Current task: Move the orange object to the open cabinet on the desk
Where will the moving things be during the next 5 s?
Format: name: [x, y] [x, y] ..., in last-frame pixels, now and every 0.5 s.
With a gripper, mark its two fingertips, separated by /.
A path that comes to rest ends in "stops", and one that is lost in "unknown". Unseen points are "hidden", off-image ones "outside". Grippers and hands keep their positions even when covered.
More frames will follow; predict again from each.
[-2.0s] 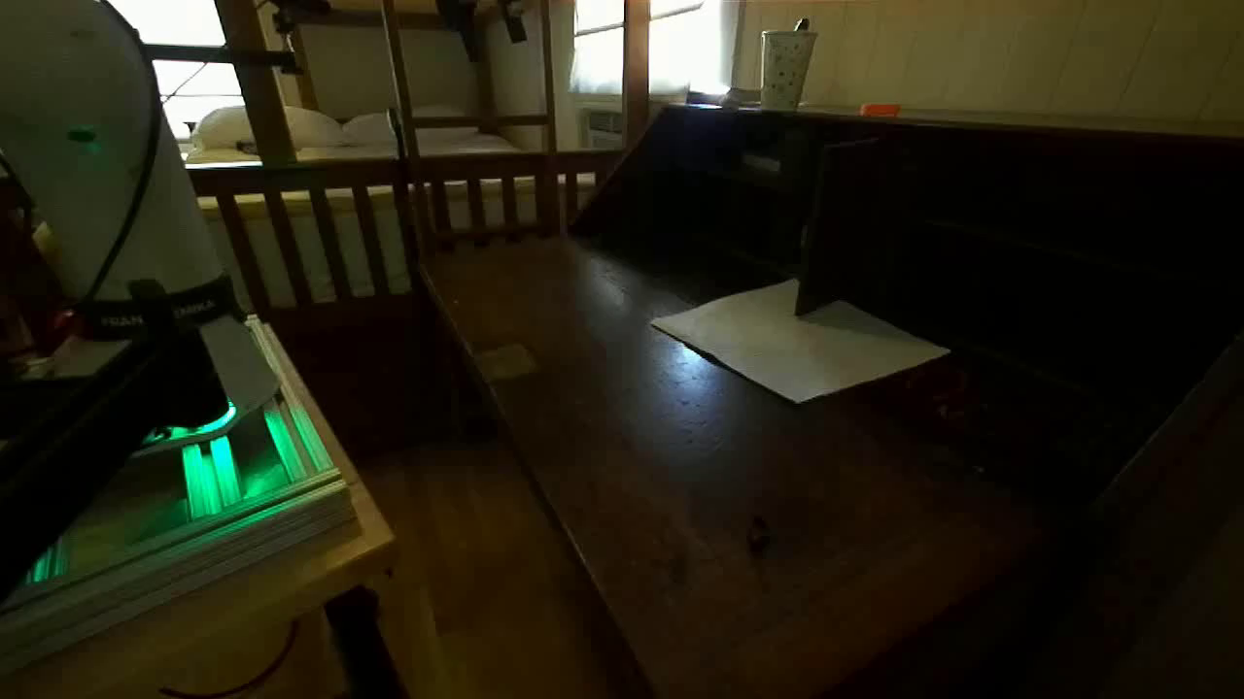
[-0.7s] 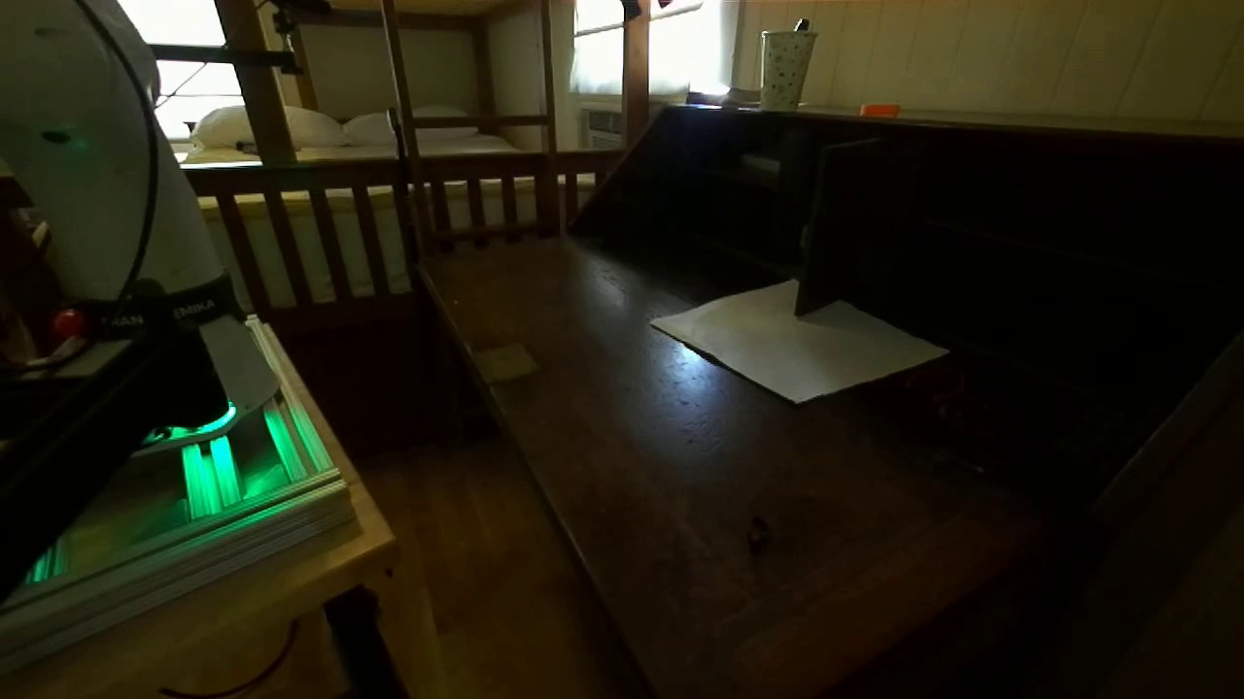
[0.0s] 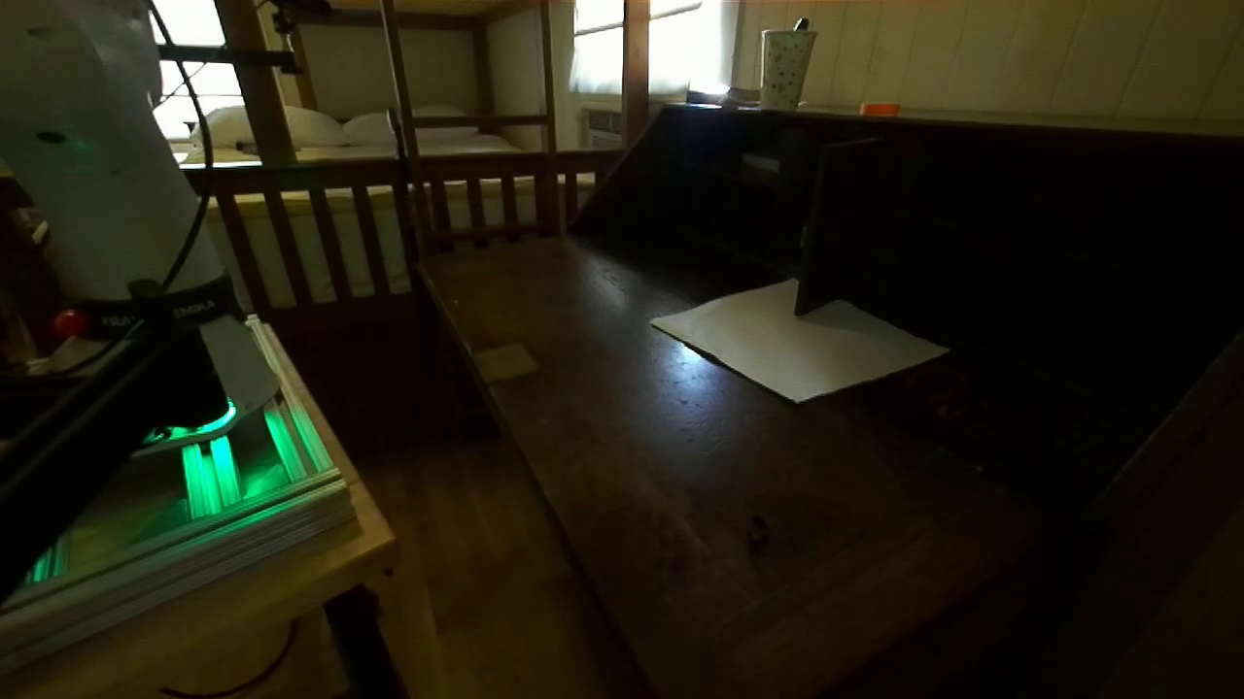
orange object: [881, 111] [881, 111] [881, 111] [881, 111] [881, 111] [881, 111] [879, 111] [870, 113] [850, 118] [831, 123] [838, 127]
gripper: outside outside [845, 36]/[828, 46] [853, 74]/[857, 71] [869, 98]/[882, 88] [875, 116]/[887, 106] [875, 115]/[883, 109] [885, 107]/[885, 107] [871, 91]/[871, 91] [851, 123]/[850, 123] [838, 143]/[837, 143]

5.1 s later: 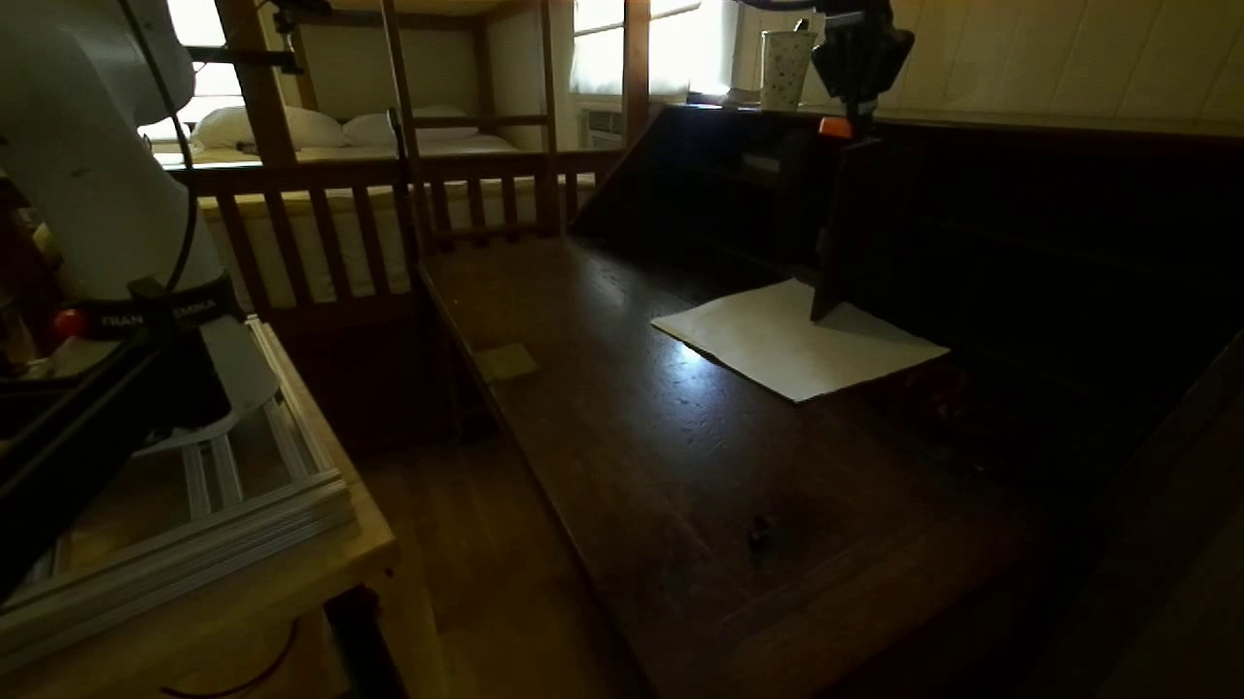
orange object: [844, 128] [853, 172] [845, 175] [869, 173] [848, 167] [813, 156] [809, 193] [807, 233] [805, 274] [849, 286] [885, 278]
dark wooden cabinet door: [849, 225] [849, 225] [849, 225] [849, 225] [832, 221] [817, 216] stops
gripper: [864, 138]/[863, 138] [878, 175]/[877, 175] [854, 183]/[853, 183] [883, 180]/[883, 179] [855, 175]/[854, 175] [812, 166]/[812, 165] [862, 189]/[862, 188] [840, 253]/[840, 253] [809, 286]/[809, 285] [866, 300]/[865, 300] [890, 288]/[890, 288]

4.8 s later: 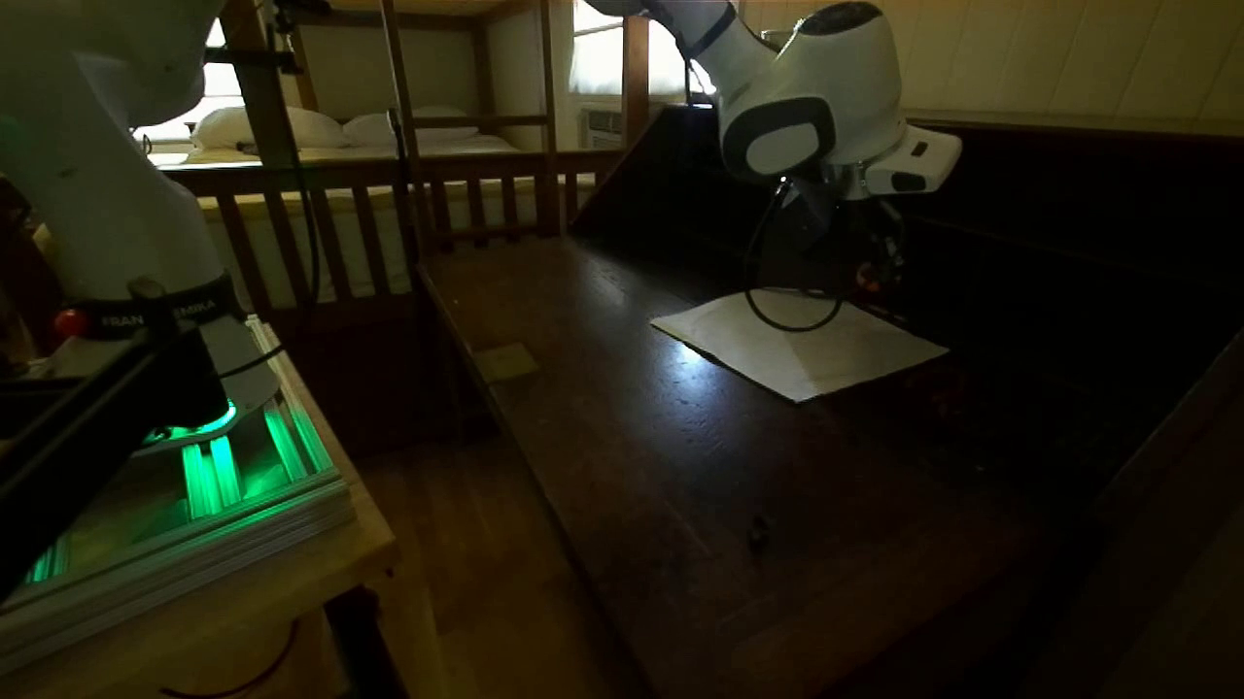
orange object: [877, 278] [898, 279] [921, 291] [945, 305] [954, 309] stops
gripper: [886, 289]/[885, 288] [915, 286]/[915, 285] [935, 291]/[935, 291] [965, 291]/[955, 282] [965, 288]/[950, 276] [971, 257]/[953, 248] [949, 205]/[928, 199] [887, 65]/[860, 68] outside outside/[824, 5] outside

